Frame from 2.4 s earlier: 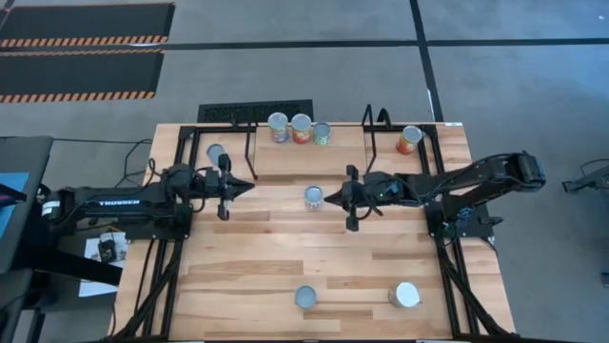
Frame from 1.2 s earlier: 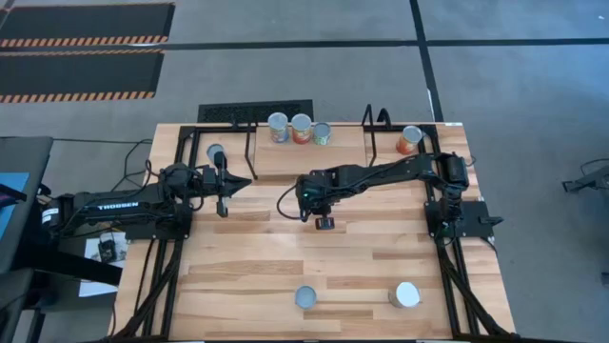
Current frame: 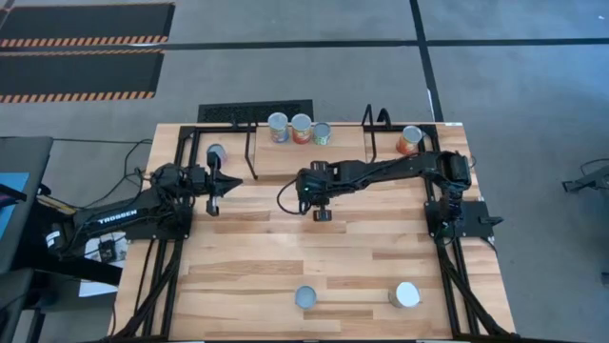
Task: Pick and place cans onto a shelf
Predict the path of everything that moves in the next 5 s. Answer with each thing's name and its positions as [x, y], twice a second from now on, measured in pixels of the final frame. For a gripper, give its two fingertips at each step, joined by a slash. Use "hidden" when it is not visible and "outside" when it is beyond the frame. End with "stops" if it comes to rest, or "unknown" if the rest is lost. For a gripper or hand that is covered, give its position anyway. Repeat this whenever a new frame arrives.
robot's right gripper: [310, 197]/[310, 192] [303, 198]/[303, 196] [312, 205]/[313, 194] [313, 199]/[314, 198] [326, 166]/[326, 166] [335, 141]/[335, 141] [336, 135]/[337, 135] [336, 135]/[336, 135] [335, 136]/[339, 132] [326, 138]/[328, 135] [315, 191]/[315, 191]

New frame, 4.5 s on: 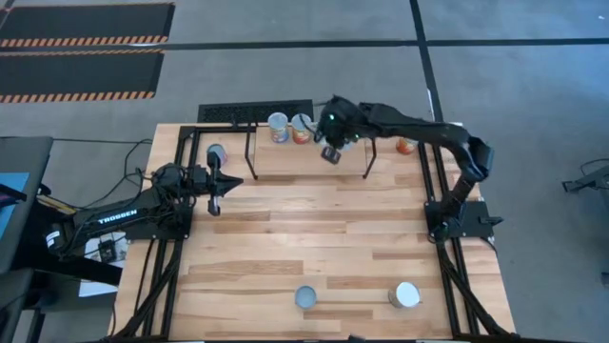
tall orange-label can: [409, 140] [409, 140] [409, 140] [409, 140] [409, 140] [409, 140] [409, 140] [410, 137] [412, 122] [413, 107] [341, 121]
robot's left gripper: [243, 181]/[243, 181] [244, 185]/[244, 185] [247, 190]/[247, 190] [251, 190]/[251, 190] stops
robot's right gripper: [326, 138]/[328, 135] [315, 191]/[315, 191] [326, 201]/[326, 201] [350, 169]/[350, 169] [390, 117]/[390, 116] [403, 132]/[407, 132] [401, 132]/[408, 131] [403, 134]/[404, 134] [405, 129]/[405, 129] [404, 95]/[404, 95] [342, 122]/[342, 122]

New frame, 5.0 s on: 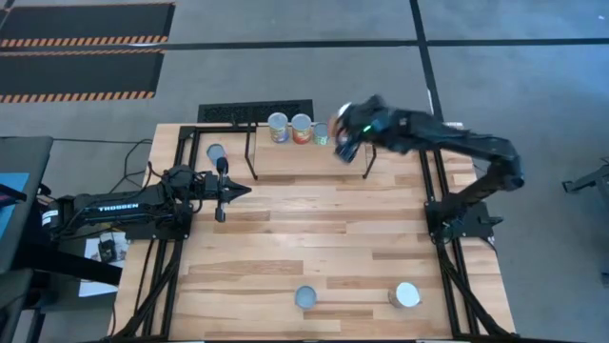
tall orange-label can: [341, 121] hidden hidden hidden hidden hidden hidden hidden [303, 147] stops
robot's left gripper: [251, 190]/[251, 190] [251, 190]/[251, 190] [251, 190]/[251, 190] [251, 189]/[251, 189] [251, 189]/[251, 189] [251, 189]/[251, 189] [251, 189]/[251, 189] [251, 189]/[251, 189] [251, 190]/[251, 190] [252, 185]/[252, 185] [235, 174]/[235, 174]
robot's right gripper: [342, 122]/[342, 122] [302, 154]/[302, 153] [299, 151]/[299, 151] [298, 156]/[298, 156] [296, 151]/[296, 151] [297, 150]/[297, 147] [298, 150]/[298, 147] [294, 146]/[295, 141] [298, 172]/[298, 172] [313, 196]/[313, 196] [324, 195]/[324, 195]

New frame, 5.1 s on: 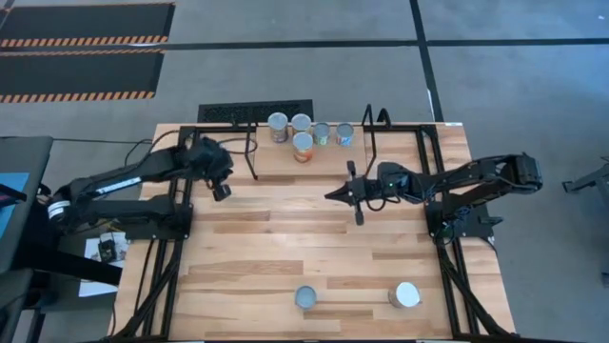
small pink-label can: hidden [217, 155] hidden hidden hidden hidden hidden [312, 211] stops
robot's left gripper: [233, 172]/[233, 172] [217, 159]/[217, 160] [218, 156]/[221, 163] [218, 160]/[218, 160] [209, 186]/[209, 186] [256, 215]/[256, 215] [299, 220]/[299, 220] [313, 217]/[313, 217] [316, 206]/[316, 212] [299, 194]/[299, 197] [261, 199]/[261, 199]
robot's right gripper: [325, 196]/[325, 196] [327, 197]/[327, 196] [327, 197]/[327, 197] [327, 197]/[327, 197] [327, 197]/[327, 197] [327, 198]/[327, 198] [334, 200]/[334, 200] [339, 205]/[339, 204] [340, 205]/[340, 205] [339, 206]/[338, 205] [323, 210]/[323, 209]

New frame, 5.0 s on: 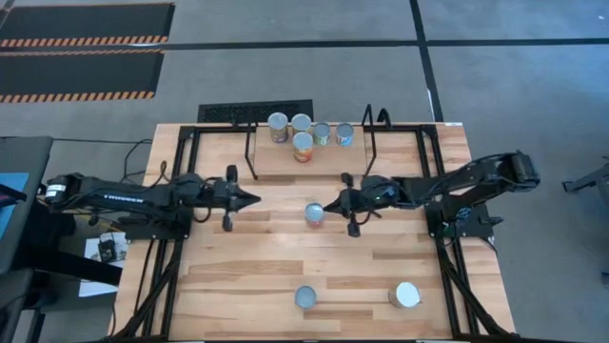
small pink-label can: [314, 214] [314, 214] [317, 213] hidden hidden hidden hidden hidden hidden hidden [324, 152]
robot's right gripper: [323, 210]/[323, 209] [321, 224]/[319, 214] [318, 222]/[316, 216] [319, 200]/[319, 199] [321, 164]/[321, 163] [320, 162]/[321, 162] [319, 158]/[319, 158] stops

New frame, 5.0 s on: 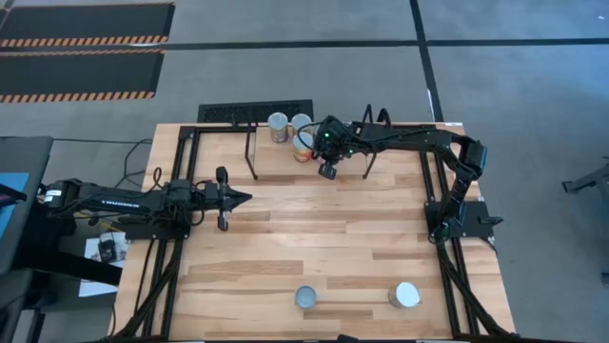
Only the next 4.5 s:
robot's right gripper: [320, 156]/[320, 155] [319, 158]/[319, 157] [318, 157]/[319, 155] [317, 159]/[319, 153] [314, 162]/[317, 152] [314, 157]/[317, 147] [314, 156]/[314, 154] [300, 189]/[300, 188] [327, 233]/[327, 233] [370, 272]/[371, 270]

